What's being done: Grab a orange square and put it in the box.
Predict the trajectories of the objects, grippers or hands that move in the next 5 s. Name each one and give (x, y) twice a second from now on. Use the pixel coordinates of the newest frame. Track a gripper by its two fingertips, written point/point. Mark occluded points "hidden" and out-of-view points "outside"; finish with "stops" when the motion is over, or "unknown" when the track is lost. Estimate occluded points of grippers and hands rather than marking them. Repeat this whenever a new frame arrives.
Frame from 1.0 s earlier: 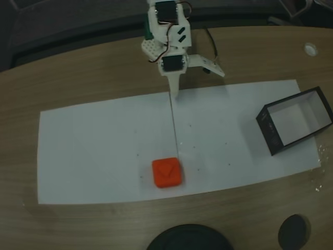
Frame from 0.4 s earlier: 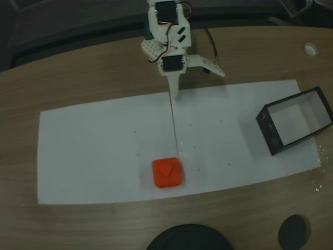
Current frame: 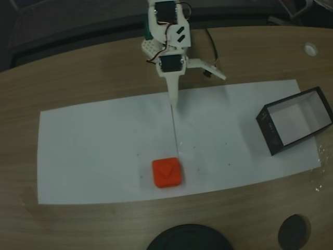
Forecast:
orange block: (167, 172) (167, 172) (167, 172) (167, 172) (168, 170) (196, 141) (289, 61) (314, 62) (311, 104) (309, 100) (291, 113)
gripper: (176, 107)/(176, 105) (185, 86)/(185, 92) (201, 132)/(195, 116) (172, 169)/(173, 143) (171, 170)/(171, 144) (187, 166)/(185, 154) (308, 36)/(297, 37) (327, 64)/(319, 64) (324, 99)/(314, 97) (323, 95)/(314, 93) (320, 104)/(304, 98)

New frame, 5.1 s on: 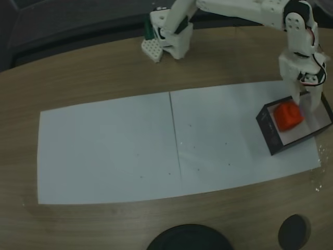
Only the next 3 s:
gripper: (317, 107)/(309, 104) outside outside outside outside (180, 112)/(180, 112) (178, 106)/(178, 106)

